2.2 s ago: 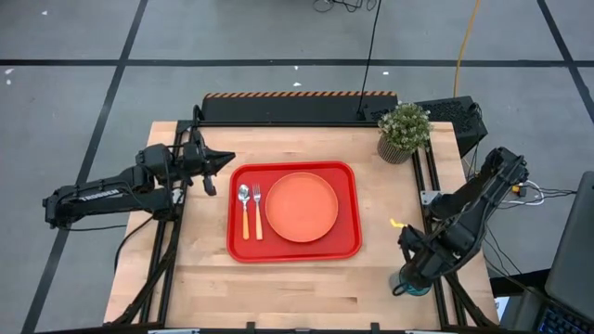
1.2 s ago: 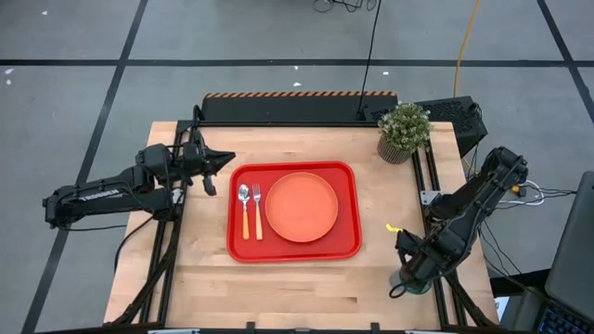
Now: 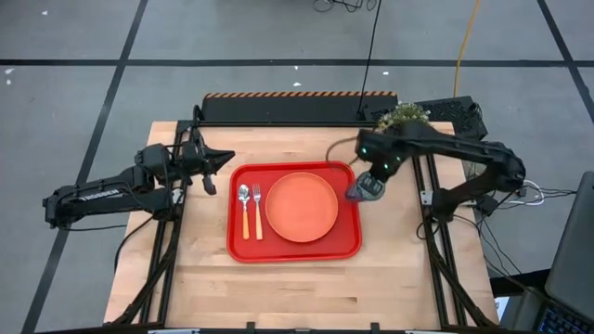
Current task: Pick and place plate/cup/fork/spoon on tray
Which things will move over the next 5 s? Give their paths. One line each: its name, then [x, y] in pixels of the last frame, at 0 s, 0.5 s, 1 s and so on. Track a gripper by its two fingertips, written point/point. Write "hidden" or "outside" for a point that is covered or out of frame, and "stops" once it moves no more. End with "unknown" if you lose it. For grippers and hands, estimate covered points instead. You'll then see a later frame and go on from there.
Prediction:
translucent blue cup: [365, 188] [355, 180] [346, 172] [340, 169] [336, 170] stops
robot's left gripper: [235, 152]/[235, 154] [235, 152]/[235, 154] [235, 152]/[235, 154] [235, 152]/[235, 154] [234, 151]/[235, 152] [235, 153]/[236, 155] [235, 154]/[236, 155] [236, 154]/[236, 156] [236, 154]/[236, 156] [236, 157]/[236, 159] [238, 185]/[238, 186]
robot's right gripper: [375, 178]/[375, 178] [357, 157]/[357, 157] [353, 157]/[353, 157] [350, 155]/[350, 155] [343, 153]/[343, 153] [340, 155]/[340, 155] [341, 154]/[341, 154] [340, 156]/[341, 152] [343, 151]/[347, 144] [341, 184]/[343, 174] [372, 216]/[374, 207]

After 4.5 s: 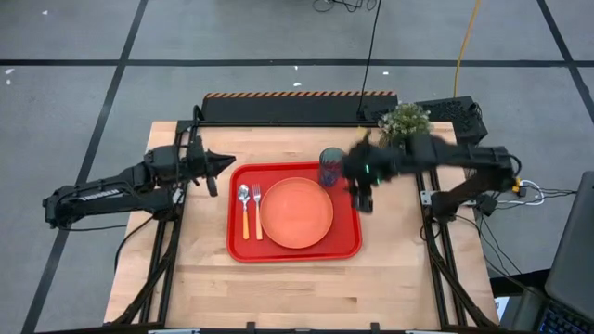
robot's left gripper: [236, 157]/[236, 159] [238, 185]/[238, 186] [243, 196]/[243, 197] [247, 219]/[248, 220] [250, 225]/[250, 226] [253, 231]/[253, 232] [252, 227]/[253, 228] [249, 229]/[250, 230] [250, 232]/[250, 233] [248, 236]/[248, 238] [261, 231]/[261, 233]
robot's right gripper: [341, 184]/[343, 174] [372, 216]/[374, 207] [367, 215]/[368, 207] [364, 210]/[366, 201] stops

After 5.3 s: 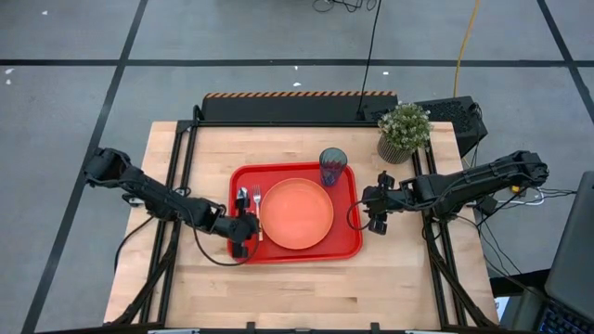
robot's left gripper: [261, 230]/[261, 231] [255, 211]/[255, 212] [256, 193]/[256, 195] [260, 200]/[260, 201] [261, 203]/[261, 204] [255, 210]/[255, 212] [254, 204]/[254, 206] [254, 198]/[253, 199] [256, 195]/[256, 196] [249, 206]/[249, 207] [246, 241]/[246, 242]

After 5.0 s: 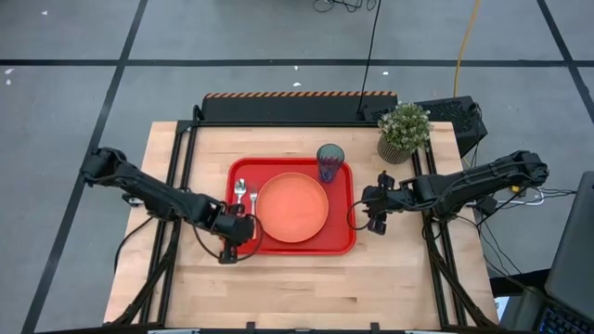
robot's left gripper: [246, 241]/[246, 242] [250, 246]/[250, 248] [253, 241]/[252, 243] [252, 241]/[251, 243] [249, 238]/[249, 240] [249, 238]/[249, 239] [249, 236]/[249, 237] [248, 235]/[248, 237] [250, 229]/[250, 230] [251, 193]/[251, 195] [250, 182]/[251, 183]
robot's right gripper: [362, 210]/[364, 202] [361, 210]/[364, 202] [361, 210]/[363, 202] [361, 210]/[363, 202] [361, 210]/[363, 202] [361, 210]/[363, 202] [361, 210]/[363, 202] [361, 210]/[363, 202] [361, 210]/[363, 202] [340, 213]/[340, 203] [327, 219]/[323, 209]

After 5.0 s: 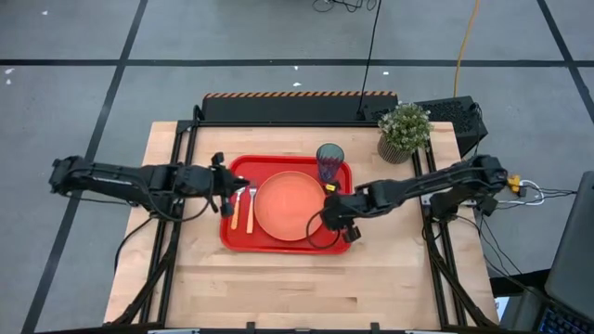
robot's left gripper: [250, 182]/[251, 183] [242, 184]/[242, 185] [238, 180]/[238, 181] [238, 180]/[238, 181] [238, 181]/[239, 182] [238, 182]/[239, 183] [246, 184]/[246, 186] [232, 181]/[232, 183] [233, 191]/[233, 193] [234, 199]/[234, 199] [235, 199]/[235, 199]
robot's right gripper: [327, 219]/[323, 209] [334, 225]/[331, 216] [340, 236]/[338, 227] [343, 236]/[342, 228] [344, 236]/[343, 228] [348, 236]/[347, 227] [344, 226]/[343, 217] [360, 202]/[360, 191] [371, 199]/[371, 197] [374, 206]/[374, 206] [374, 207]/[374, 207]

